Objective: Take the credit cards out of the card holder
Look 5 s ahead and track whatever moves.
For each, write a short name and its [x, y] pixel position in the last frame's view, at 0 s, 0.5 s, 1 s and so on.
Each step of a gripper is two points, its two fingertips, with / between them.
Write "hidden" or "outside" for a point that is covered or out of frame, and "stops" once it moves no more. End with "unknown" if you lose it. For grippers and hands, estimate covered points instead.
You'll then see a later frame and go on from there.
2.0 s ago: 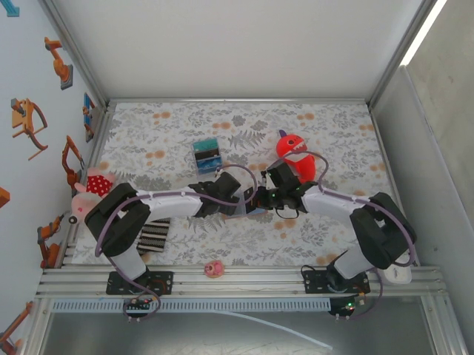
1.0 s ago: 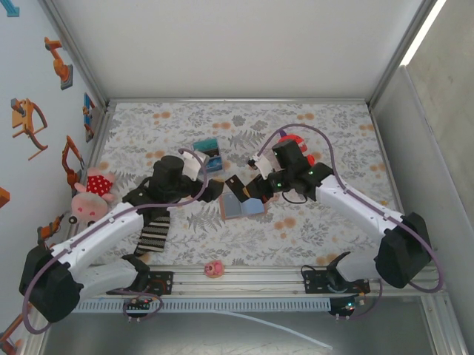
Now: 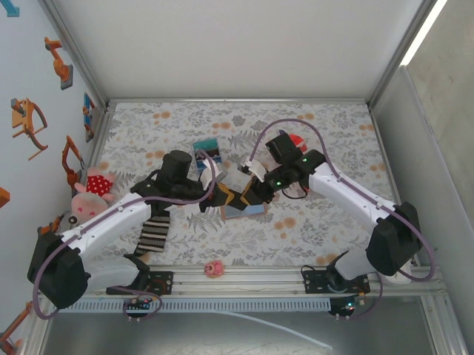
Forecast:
first black credit card: [235, 200] [228, 185] [227, 173] [227, 173] [231, 178] [232, 181] [232, 183] [226, 177] [208, 152] [205, 143] [206, 147]
robot's left gripper: [232, 194]/[232, 195] [222, 183]/[222, 183] [218, 171]/[218, 171] [217, 168]/[220, 171] [217, 156]/[226, 170] [231, 170]/[232, 174] [230, 172]/[231, 180] [227, 176]/[227, 176] [206, 148]/[207, 148] [206, 142]/[206, 142] [207, 147]/[207, 147]
robot's right gripper: [242, 199]/[243, 196] [244, 189]/[252, 181] [235, 170]/[240, 164] [233, 169]/[233, 169] [238, 176]/[238, 176] [238, 178]/[238, 178] [237, 180]/[237, 180] [236, 182]/[240, 176] [250, 172]/[262, 167] [257, 169]/[271, 167] [260, 166]/[275, 164]

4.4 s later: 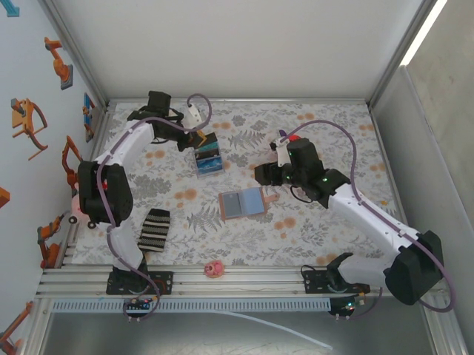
first black credit card: [205, 142] [206, 146] [207, 151] stops
robot's left gripper: [206, 139]/[206, 140] [207, 148]/[207, 148] [207, 147]/[207, 147] [208, 147]/[209, 150] [206, 138]/[209, 148] [181, 139]/[201, 157] [159, 159]/[184, 163] [147, 170]/[172, 166] [146, 172]/[171, 166] stops
robot's right gripper: [257, 170]/[270, 166] [260, 167]/[274, 164] [261, 165]/[276, 163] [263, 165]/[277, 163] [265, 169]/[279, 167] [253, 191]/[266, 188] [240, 201]/[253, 197] [233, 206]/[245, 202] [231, 208]/[242, 203] [225, 213]/[239, 207] [227, 212]/[238, 207]

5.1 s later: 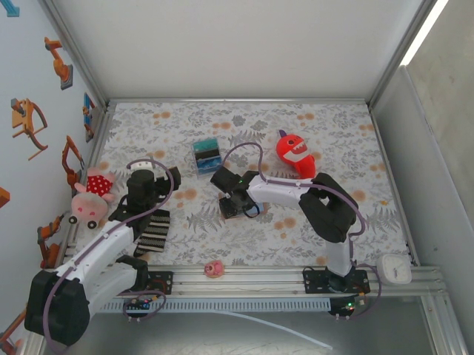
robot's left gripper: [146, 174]/[171, 167] [146, 172]/[171, 166] [149, 168]/[175, 164] [155, 167]/[181, 165] [163, 173]/[189, 173] [183, 181]/[208, 186] [193, 189]/[218, 194] [197, 193]/[221, 198] stops
robot's right gripper: [228, 212]/[238, 207] [234, 208]/[237, 207] [237, 207]/[244, 203] [249, 205]/[256, 202] [262, 204]/[270, 202] [261, 191]/[267, 191] [248, 199]/[251, 199] [239, 199]/[243, 199] [237, 200]/[241, 200] stops

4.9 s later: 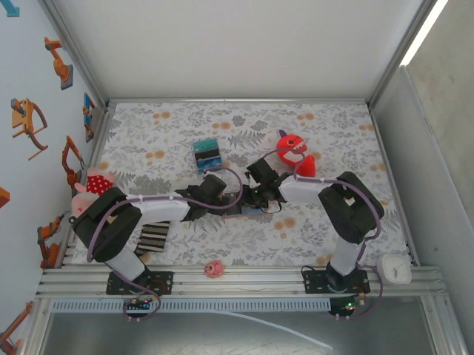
second black credit card: [233, 204] [231, 203] [230, 203] [234, 202] [237, 202] [238, 202] [240, 201] [242, 200] [246, 198] [249, 195] [249, 189]
robot's left gripper: [199, 191]/[222, 199] [197, 191]/[220, 198] [196, 190]/[219, 198] [196, 190]/[219, 198] [197, 188]/[220, 197] [209, 180]/[231, 191] [210, 182]/[231, 194] [209, 183]/[231, 195] [209, 183]/[231, 195] [209, 183]/[231, 195] [204, 171]/[228, 182]
robot's right gripper: [238, 203]/[241, 204] [237, 201]/[238, 202] [237, 200]/[237, 200] [243, 200]/[243, 200] [245, 201]/[245, 201] [245, 200]/[245, 200] [245, 200]/[245, 200] [245, 198]/[246, 198] [241, 197]/[241, 197] [250, 192]/[250, 192] [255, 186]/[255, 186]

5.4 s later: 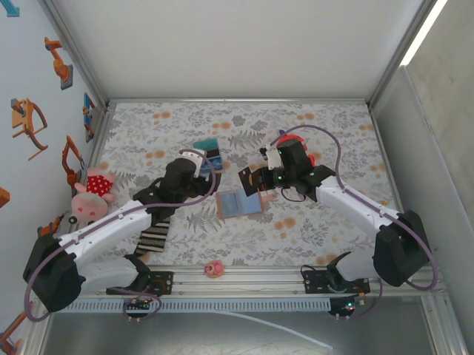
second black credit card: [248, 181] [238, 183] [238, 195] [239, 198] [232, 191] [224, 181] [219, 170] [219, 168] [221, 172] [225, 182] [226, 190]
robot's left gripper: [189, 163]/[215, 170] [199, 164]/[222, 177] [220, 172]/[235, 192] [232, 189]/[234, 196] [233, 194]/[233, 194] [217, 180]/[217, 180] [213, 171]/[214, 171] [213, 169]/[214, 169] [205, 162]/[215, 171] [212, 160]/[224, 174] [222, 177]/[226, 184]
robot's right gripper: [251, 179]/[251, 179] [241, 180]/[241, 180] [239, 192]/[239, 192] [240, 195]/[240, 195] [238, 197]/[242, 187] [243, 183]/[252, 173] [231, 169]/[235, 164] [230, 167]/[231, 165] [230, 171]/[230, 171] [234, 180]/[234, 180] [235, 186]/[235, 186]

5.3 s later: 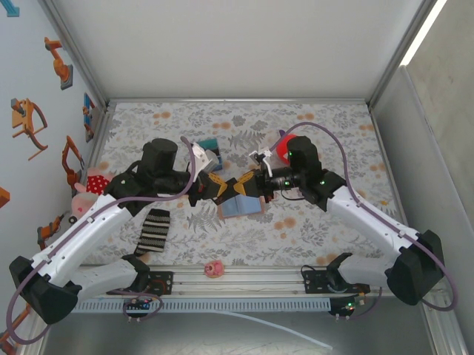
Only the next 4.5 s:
second black credit card: [226, 191] [214, 175] [198, 153] [202, 145] [206, 148] [207, 151] stops
robot's left gripper: [225, 184]/[225, 184] [213, 170]/[213, 170] [199, 149]/[199, 149] [204, 141]/[204, 141] [207, 144]/[207, 144] [209, 148]/[209, 148] [209, 145]/[210, 151] [208, 140]/[210, 149] [197, 136]/[209, 157] [182, 155]/[204, 169]
robot's right gripper: [235, 186]/[235, 186] [239, 181]/[244, 173] [252, 168]/[267, 157] [264, 162]/[286, 154] [267, 159]/[291, 153] [268, 158]/[292, 153] [265, 160]/[289, 154] [261, 162]/[288, 155] [265, 168]/[282, 164] [255, 179]/[269, 175]

